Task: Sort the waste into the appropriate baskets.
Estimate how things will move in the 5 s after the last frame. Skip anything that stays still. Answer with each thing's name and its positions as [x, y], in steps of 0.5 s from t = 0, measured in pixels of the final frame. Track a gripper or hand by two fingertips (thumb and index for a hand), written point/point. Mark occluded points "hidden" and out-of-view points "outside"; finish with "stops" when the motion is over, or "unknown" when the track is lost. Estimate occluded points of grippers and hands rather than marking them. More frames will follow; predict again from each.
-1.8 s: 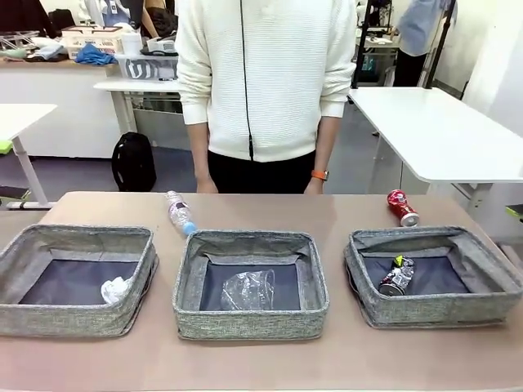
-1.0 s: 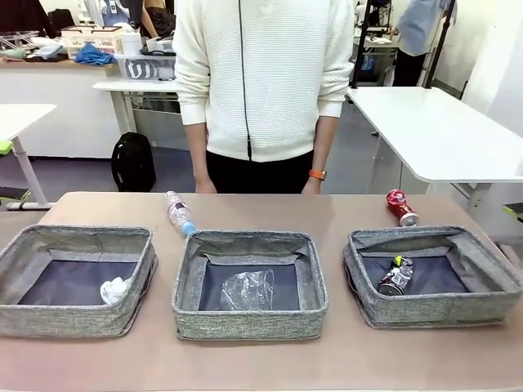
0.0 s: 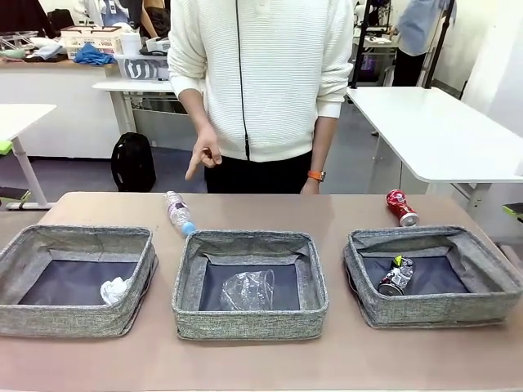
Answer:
robot's left gripper: [5, 152]/[23, 194] [5, 152]/[23, 194] [104, 162]/[80, 184] [138, 190]/[102, 199] [165, 204]/[131, 213] [181, 196]/[149, 207] [182, 201]/[151, 212] [185, 206]/[154, 215] [186, 203]/[155, 212] [182, 211]/[167, 216] [176, 213]/[173, 214]

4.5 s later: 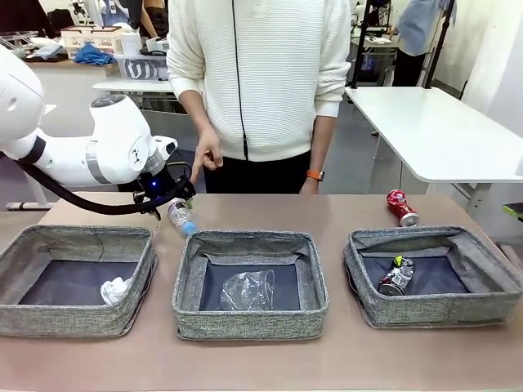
clear plastic bottle with blue cap: [180, 214] [174, 215] [171, 210] [166, 201] [163, 194] [160, 186] [175, 166] [216, 125] [257, 84] [272, 67] [271, 65]
hand on the left: [221, 165]/[193, 182] [221, 165]/[191, 182] [219, 163]/[190, 181] [215, 163]/[186, 180] [203, 174]/[181, 189] [190, 186]/[176, 199] [187, 194]/[177, 206] [197, 196]/[188, 208] [206, 198]/[198, 211] [211, 199]/[203, 212] [216, 197]/[207, 210]
hand on the right: [299, 201]/[306, 212] [298, 200]/[306, 212] [297, 200]/[305, 211] [293, 199]/[301, 211] [286, 198]/[293, 210] [278, 197]/[286, 209] [276, 197]/[284, 209] [284, 198]/[292, 209] [293, 199]/[300, 210] stops
robot's left gripper: [182, 211]/[167, 216] [176, 213]/[173, 214] [177, 211]/[169, 213] [172, 199]/[164, 201] [114, 183]/[102, 186] [114, 188]/[102, 191] [215, 158]/[199, 162] [252, 85]/[234, 87] [280, 71]/[262, 73] stops

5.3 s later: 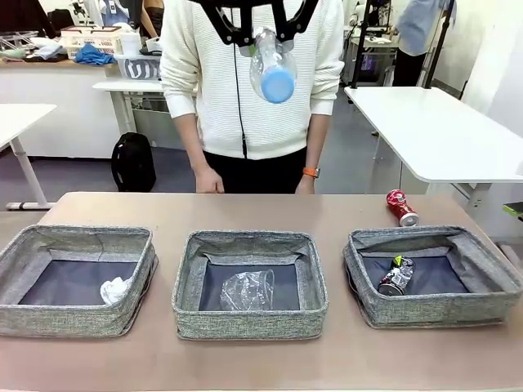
clear plastic bottle with blue cap: [271, 65] [272, 77] [272, 88] [272, 100] [260, 188] [248, 276] [244, 276] [239, 277] [235, 277] [232, 275] [229, 274]
hand on the left: [222, 193]/[212, 207] [234, 190]/[221, 206] [245, 187]/[230, 206] [257, 184]/[239, 206] [256, 184]/[239, 207] [255, 185]/[239, 207] [249, 186]/[233, 207] [244, 187]/[228, 206] [238, 188]/[223, 206] [214, 194]/[203, 209] [190, 200]/[183, 212]
hand on the right: [295, 198]/[302, 210] [295, 198]/[302, 209] [295, 197]/[302, 208] [295, 196]/[302, 207] [295, 196]/[303, 207] [295, 196]/[303, 207] [294, 196]/[302, 208] [294, 197]/[302, 208] [293, 197]/[301, 208] [284, 197]/[292, 208] [275, 197]/[283, 208]
robot's left gripper: [283, 73]/[265, 74] [283, 73]/[265, 74] [283, 73]/[265, 74] [284, 96]/[266, 97] [258, 243]/[244, 242] [258, 263]/[246, 263] [274, 253]/[233, 253] [276, 248]/[231, 249] [286, 243]/[237, 245] [199, 111]/[181, 159] outside/[9, 196]

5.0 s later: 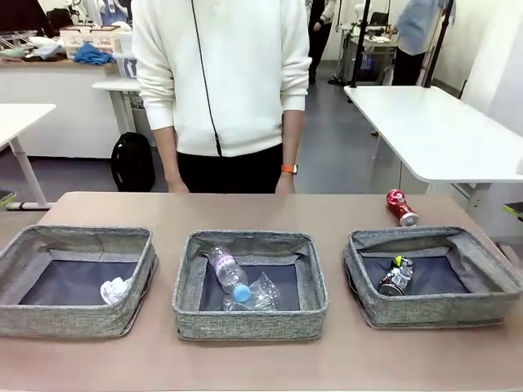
hand on the left: [190, 200]/[183, 212] [194, 201]/[186, 213] [200, 203]/[192, 214] [214, 203]/[207, 214] [215, 203]/[207, 215] [212, 202]/[204, 213] stops
hand on the right: [275, 197]/[283, 208] [279, 198]/[286, 210] [286, 198]/[293, 210] [309, 192]/[320, 204] [341, 177]/[369, 190] [347, 175]/[378, 188] stops
robot's left gripper: outside/[9, 196] outside outside stops
robot's right gripper: [511, 208]/outside [511, 208]/outside [511, 208]/outside [511, 208]/outside [511, 208]/outside [507, 208]/outside [461, 194]/[447, 164] [473, 197]/[451, 170] [435, 204]/[407, 189] [431, 201]/[402, 191] [423, 209]/[395, 200]

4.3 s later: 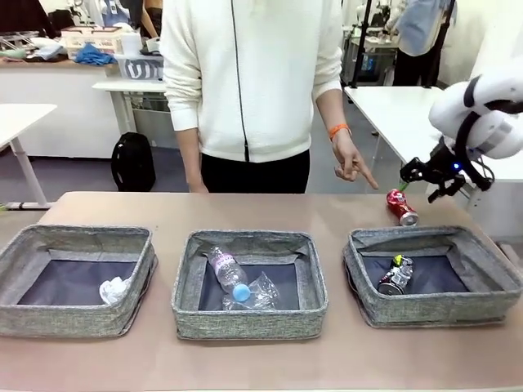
crushed red soda can: [401, 207] [402, 208] [402, 209] [402, 209] [401, 210] [402, 209] [438, 187] [475, 168] [478, 174] [438, 98] [394, 39]
hand on the left: [208, 202]/[201, 213] [209, 202]/[201, 213] [209, 202]/[202, 213] [209, 202]/[202, 213] [209, 202]/[201, 213] [208, 202]/[201, 213] [205, 202]/[198, 213] [197, 202]/[190, 213] [184, 202]/[177, 213] [186, 201]/[178, 213] [189, 201]/[181, 212]
hand on the right: [346, 175]/[377, 188] [346, 175]/[377, 188] [346, 175]/[377, 189] [345, 175]/[376, 189] [344, 175]/[375, 188] [344, 174]/[375, 187] [331, 174]/[349, 183] [309, 179]/[315, 186] [286, 195]/[293, 205] [288, 196]/[295, 206] [290, 197]/[297, 208]
robot's right gripper: [429, 202]/[401, 190] [429, 205]/[400, 195] [414, 219]/[386, 213] [409, 221]/[391, 218] [406, 221]/[395, 219] [407, 221]/[396, 219] [432, 204]/[419, 201] [480, 189]/[463, 182] [478, 194]/[462, 186] [464, 146]/[446, 136] [394, 63]/[368, 59]

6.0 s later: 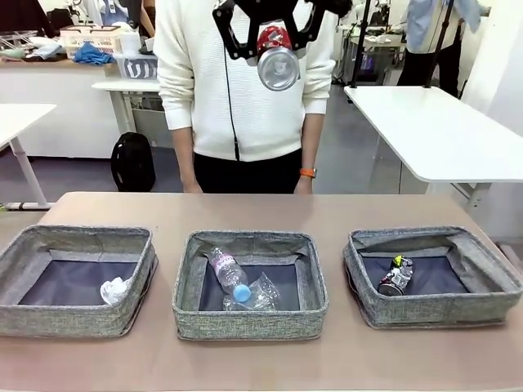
crushed red soda can: [277, 58] [275, 58] [275, 58] [275, 58] [276, 59] [281, 63] [342, 91] [432, 141] [444, 165] [456, 190] [468, 215]
hand on the right: [294, 199]/[302, 211] [299, 199]/[305, 210] [298, 197]/[305, 208] [313, 185]/[331, 198] [347, 167]/[386, 182] [351, 167]/[390, 185] [354, 168]/[392, 187] stops
robot's right gripper: [297, 77]/[273, 81] [294, 78]/[270, 81] [294, 78]/[270, 81] [294, 78]/[270, 81] [294, 78]/[270, 81] [294, 78]/[270, 81] [342, 104]/[319, 105] [474, 196]/[452, 192] [481, 226]/[460, 220] [481, 226]/[460, 220] [481, 234]/[460, 227]

